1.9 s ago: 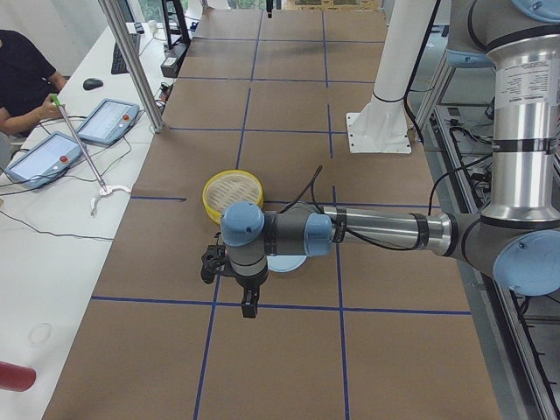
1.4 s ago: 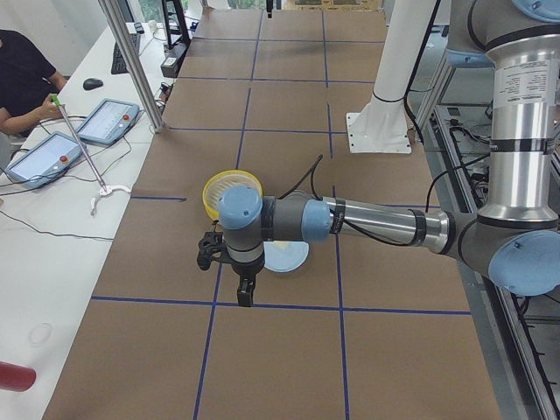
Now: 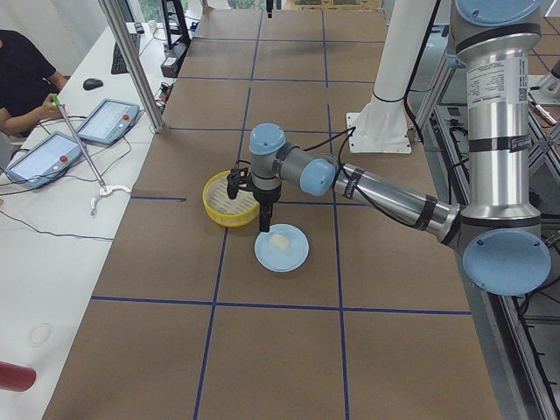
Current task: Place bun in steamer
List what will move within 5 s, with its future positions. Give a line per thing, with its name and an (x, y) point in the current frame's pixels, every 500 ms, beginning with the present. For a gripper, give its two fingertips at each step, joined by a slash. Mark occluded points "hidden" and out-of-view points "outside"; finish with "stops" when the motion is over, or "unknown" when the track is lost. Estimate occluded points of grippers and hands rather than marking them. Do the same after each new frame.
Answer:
pale cream bun: (279, 241) (279, 241) (279, 241) (279, 241) (279, 241) (279, 241) (279, 241) (279, 240) (280, 235) (280, 231) (272, 216)
left gripper: (264, 232)/(265, 222) (267, 238)/(268, 228) (271, 244)/(272, 235) (274, 249)/(275, 239) (277, 252)/(278, 241) (277, 250)/(278, 241) (277, 248)/(278, 241) (277, 245)/(278, 239) (277, 240)/(279, 235) (277, 235)/(279, 230) (270, 220)/(271, 215)

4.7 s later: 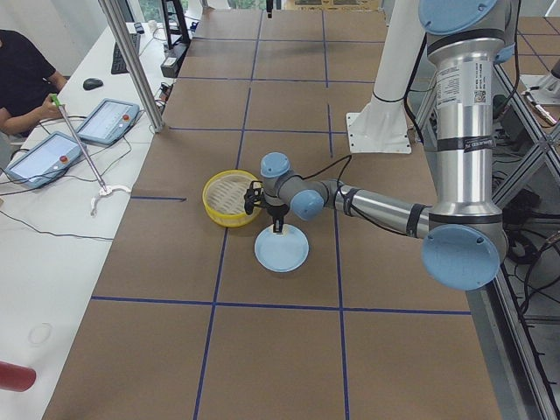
pale cream bun: (280, 228) (265, 205) (250, 182) (240, 169) (239, 177) (238, 186) (239, 192) (239, 192) (239, 192) hidden hidden
left gripper: (277, 233)/(279, 228) (263, 209)/(263, 204) (249, 186)/(247, 181) (239, 173)/(236, 167) (239, 182)/(235, 176) (239, 191)/(235, 185) (240, 192)/(236, 186) (240, 185)/(238, 178) (241, 178)/(240, 171) (239, 208)/(239, 200) (237, 242)/(239, 233)

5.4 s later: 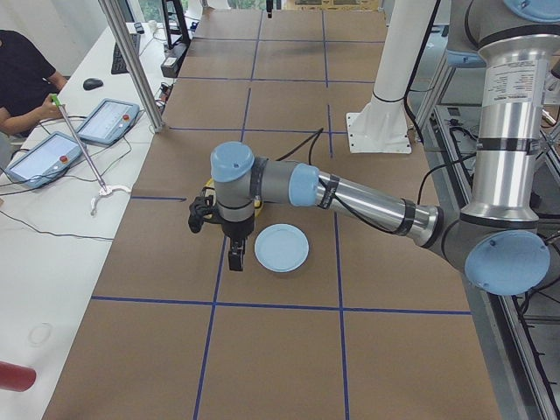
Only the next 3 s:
left gripper: (235, 270)/(238, 260) (244, 287)/(246, 276) (254, 303)/(254, 292) (259, 314)/(260, 302) stops

